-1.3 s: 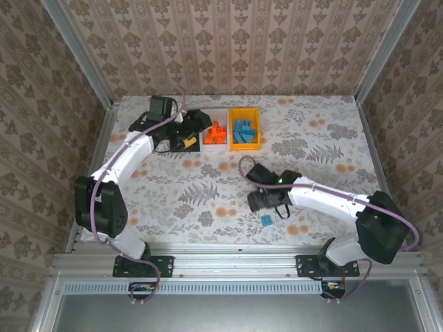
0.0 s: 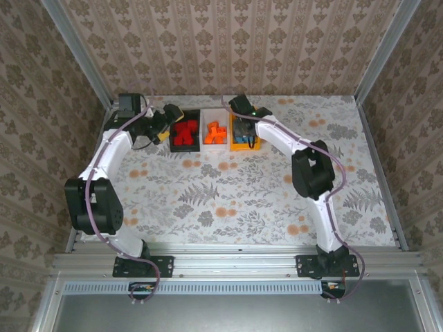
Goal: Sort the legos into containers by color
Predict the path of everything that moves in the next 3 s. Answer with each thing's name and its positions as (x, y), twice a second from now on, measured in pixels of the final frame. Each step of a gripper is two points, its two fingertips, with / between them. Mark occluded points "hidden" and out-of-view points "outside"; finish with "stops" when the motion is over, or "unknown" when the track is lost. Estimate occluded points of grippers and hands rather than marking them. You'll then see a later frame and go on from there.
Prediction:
robot's left gripper: (169, 133)/(182, 116) (167, 126)/(179, 110) (162, 119)/(189, 122) (137, 164)/(162, 167) (123, 162)/(148, 159) (132, 157)/(156, 156) (135, 157)/(159, 157)
robot's right gripper: (239, 131)/(249, 129) (237, 131)/(255, 127) (256, 147)/(282, 137) (296, 156)/(323, 159) (298, 158)/(323, 158) (298, 150)/(323, 150) (297, 150)/(321, 151)

